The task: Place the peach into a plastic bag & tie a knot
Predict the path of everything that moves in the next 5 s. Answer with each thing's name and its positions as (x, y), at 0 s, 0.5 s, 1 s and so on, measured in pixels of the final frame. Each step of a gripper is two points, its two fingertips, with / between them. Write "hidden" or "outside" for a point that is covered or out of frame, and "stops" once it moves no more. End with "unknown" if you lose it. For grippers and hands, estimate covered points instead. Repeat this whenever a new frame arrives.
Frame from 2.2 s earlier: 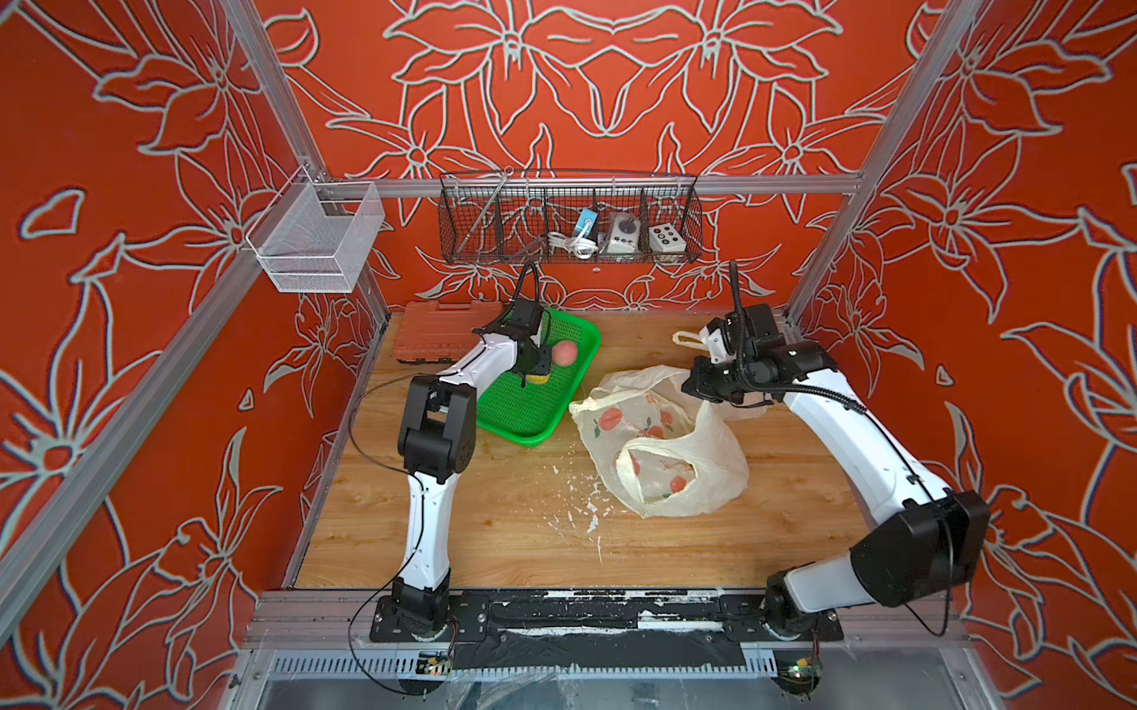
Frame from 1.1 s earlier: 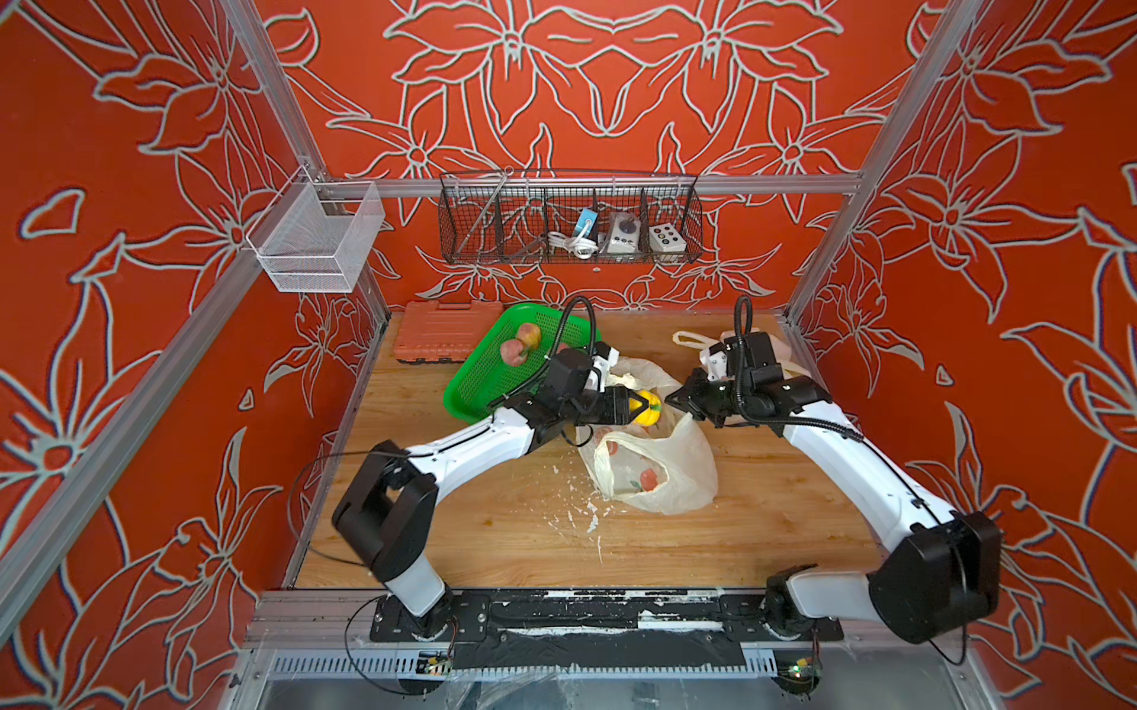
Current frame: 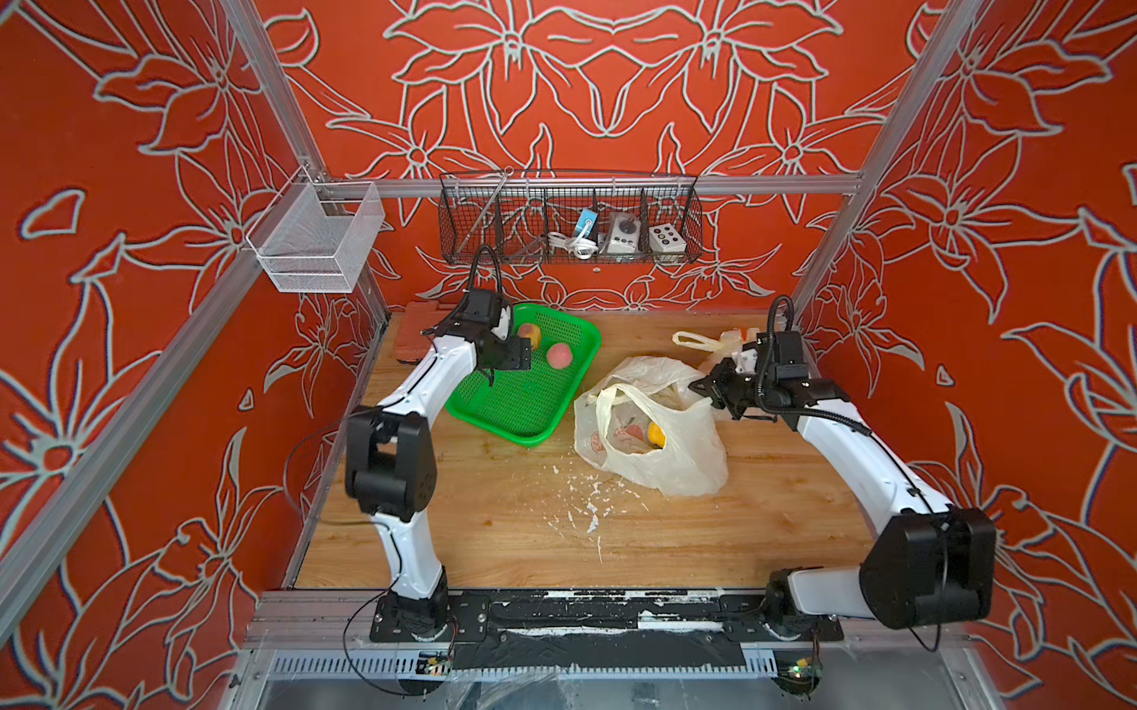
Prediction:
pink peach: hidden (515, 353) (532, 388) (548, 422) (565, 456) (602, 445) (633, 437) stops
pink peach: (558, 355) (558, 355) (558, 355) (558, 355) (558, 355) hidden hidden (558, 355) (559, 357) (571, 375) (592, 405)
robot's left gripper: (493, 357)/(528, 357) (500, 334)/(528, 336) (504, 360)/(526, 362) (519, 362)/(540, 361) (567, 444)/(586, 440) (627, 404)/(650, 400) (586, 400)/(613, 404) (523, 368)/(555, 365) (544, 350)/(572, 350) (548, 359)/(569, 359) (563, 424)/(583, 421)

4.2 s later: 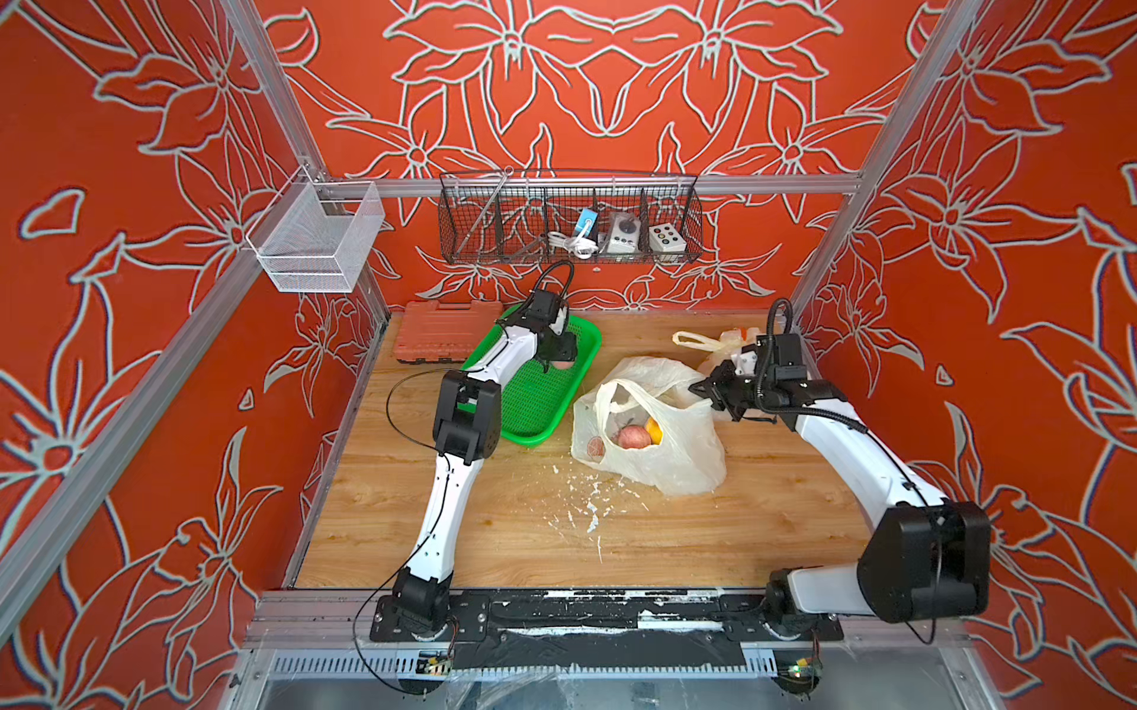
pink peach: (560, 359) (581, 389) (602, 419) hidden hidden hidden hidden hidden hidden hidden hidden
orange-red peach: hidden hidden (528, 335) (528, 335) (528, 335) hidden hidden (529, 364) (566, 418) (595, 441) (610, 435)
robot's left gripper: (554, 351)/(575, 351) (536, 371)/(558, 369) (577, 432)/(596, 428) (609, 402)/(639, 403) (511, 386)/(546, 385) (505, 345)/(539, 342) (518, 333)/(543, 330) (521, 349)/(542, 347) (547, 416)/(567, 413) (609, 409)/(635, 409) (564, 421)/(590, 427)

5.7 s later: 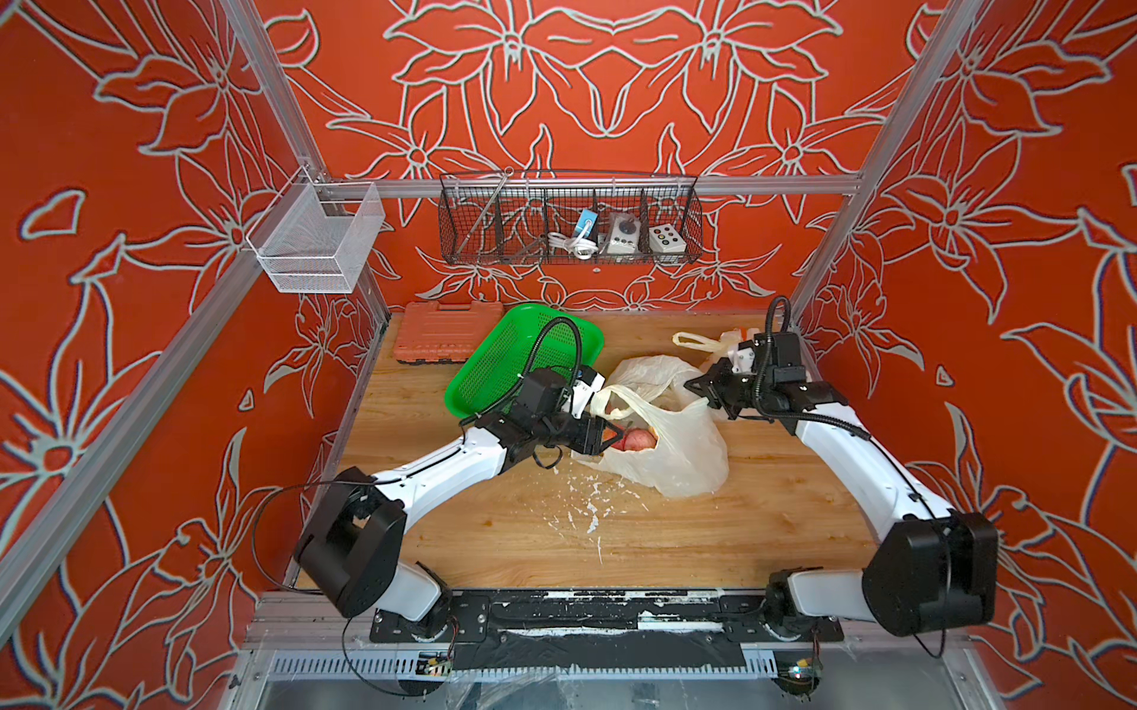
translucent plastic bag: (654, 430) (636, 401) (635, 436) (633, 433) (632, 426) (629, 417) (630, 413) (632, 402) (629, 405) stops
robot's left gripper: (602, 425)/(621, 433) (622, 325)/(622, 325) (601, 395)/(602, 396) (614, 365)/(614, 366) (635, 357)/(637, 363) (590, 357)/(604, 372) (603, 360)/(638, 383) (594, 355)/(625, 380) (596, 368)/(622, 401) (604, 360)/(627, 396) (615, 363)/(625, 377)
robot's right gripper: (686, 385)/(686, 385) (700, 393)/(700, 393) (702, 386)/(726, 392) (633, 397)/(651, 393) (612, 373)/(616, 374) (615, 357)/(615, 358) (612, 355)/(613, 355) (606, 373)/(606, 373) (595, 356)/(595, 356) (587, 371)/(587, 371) (578, 378)/(578, 378)

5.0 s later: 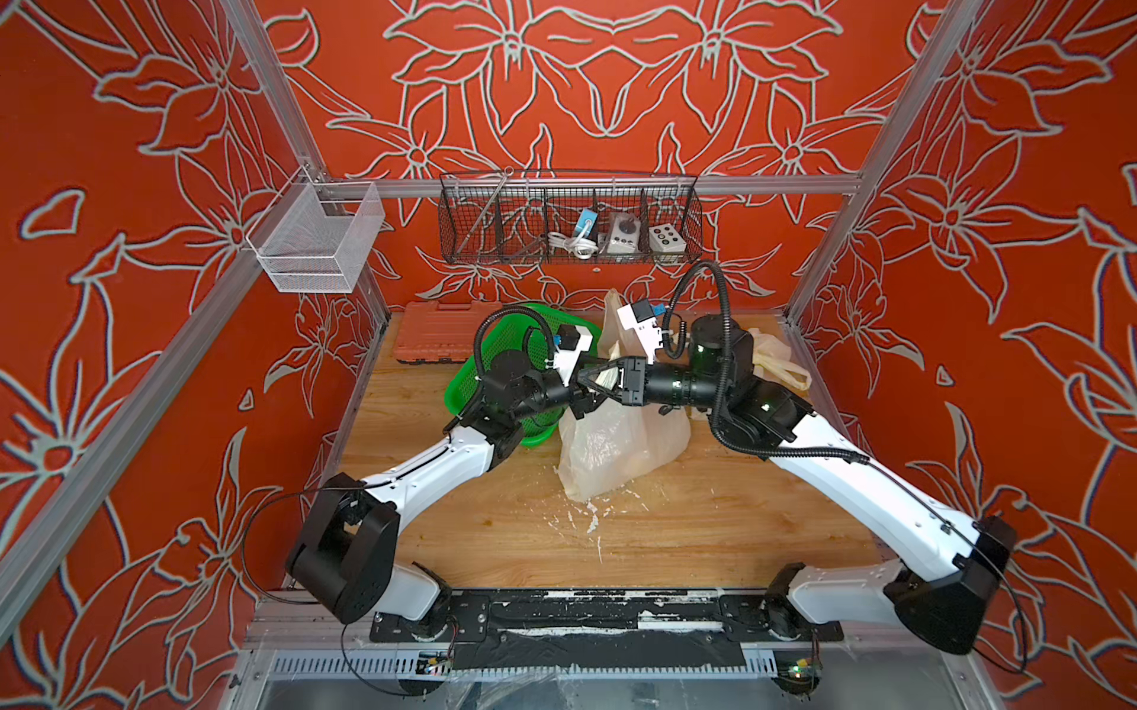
translucent plastic bag: (624, 412) (620, 414) (618, 417) (623, 426) (628, 435) (633, 442) (631, 450) (631, 453) (631, 449) stops
orange-red peach: hidden (618, 467) (618, 470) (619, 479) (621, 488) stops
robot's left gripper: (615, 363)/(625, 377) (617, 398)/(618, 399) (620, 410)/(620, 411) (605, 397)/(605, 398) (595, 389)/(595, 389) (614, 412)/(614, 413) (620, 418)/(621, 419) (618, 413)/(620, 419) (608, 389)/(625, 434) (624, 390)/(632, 408) (614, 396)/(614, 397)
robot's right gripper: (578, 378)/(578, 378) (645, 317)/(666, 323) (631, 340)/(663, 342) (652, 317)/(653, 317) (707, 365)/(707, 365) (718, 356)/(748, 353) (623, 381)/(648, 381) (623, 383)/(629, 384) (619, 375)/(619, 375) (610, 381)/(610, 381) (683, 384)/(718, 370)

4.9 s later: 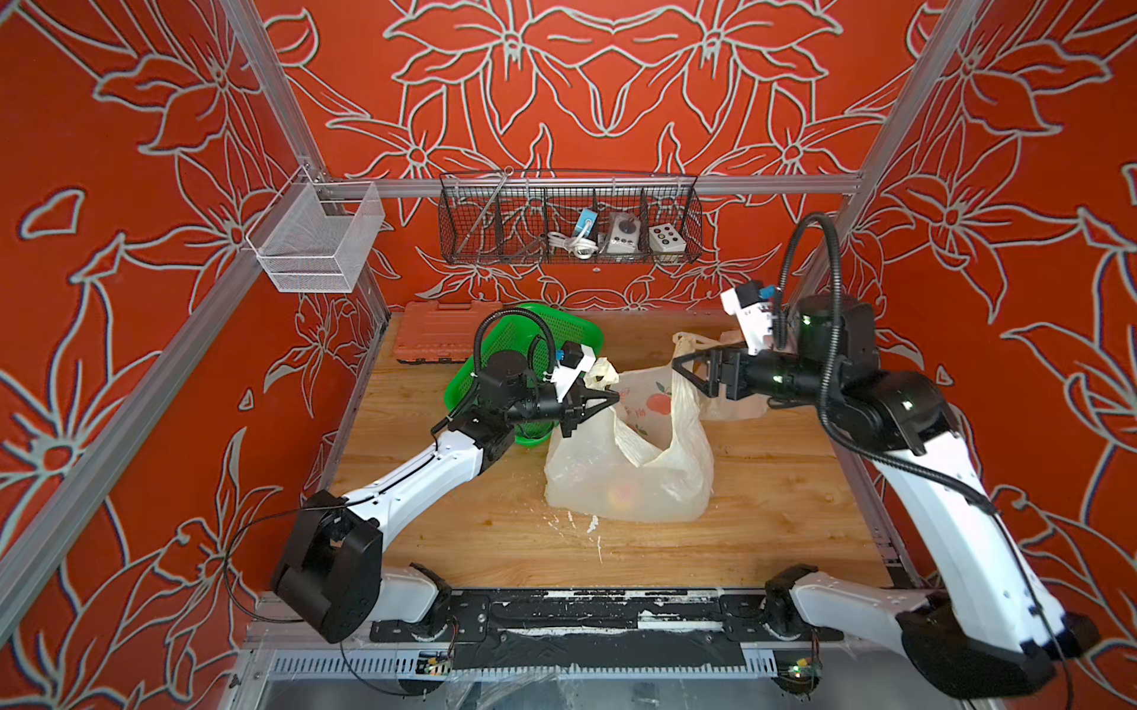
translucent plastic bag: (631, 442) (632, 442) (633, 445) (633, 442) (624, 446) (611, 456) stops
robot's left gripper: (618, 397)/(618, 398) (614, 401)/(614, 402) (614, 404)/(614, 405) (614, 402)/(614, 403) (616, 369)/(617, 370) (600, 410)/(601, 410) (602, 405)/(602, 405) stops
robot's right gripper: (671, 365)/(696, 359) (676, 398)/(714, 383) (676, 389)/(710, 383) (679, 372)/(684, 371) (681, 392)/(682, 391) (698, 402)/(736, 393) (672, 394)/(698, 383) (657, 400)/(679, 388) (649, 413)/(662, 395) (627, 427)/(651, 402) (631, 413)/(631, 413)

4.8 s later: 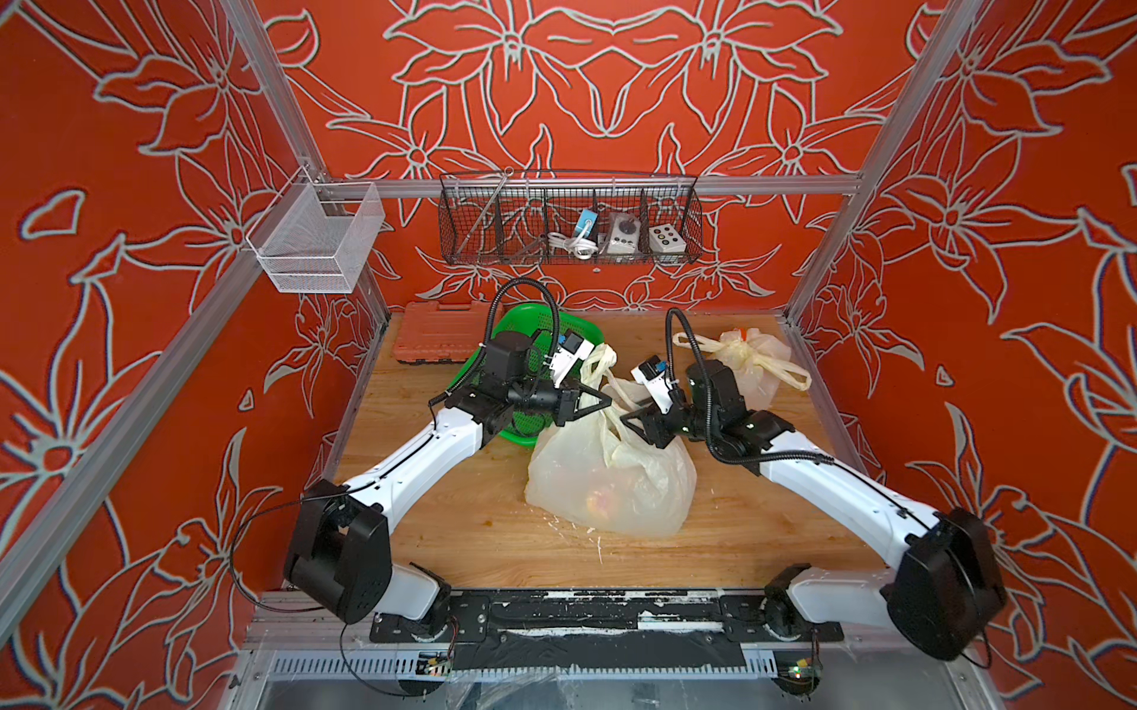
robot's left gripper: (610, 401)/(610, 401) (594, 400)/(594, 400) (616, 424)/(617, 425) (606, 422)/(612, 443) (612, 419)/(613, 423) (614, 419)/(615, 423) (616, 422)/(617, 427) (606, 417)/(608, 420) (611, 413)/(611, 414) (605, 420)/(608, 423) (603, 421)/(607, 426)
robot's right gripper: (622, 418)/(635, 407) (648, 400)/(649, 400) (619, 421)/(619, 421) (613, 425)/(614, 425) (614, 432)/(618, 423) (616, 374)/(633, 369) (607, 362)/(609, 363) (635, 367)/(635, 367) (597, 457)/(598, 457) (610, 435)/(610, 435) (598, 440)/(598, 440)

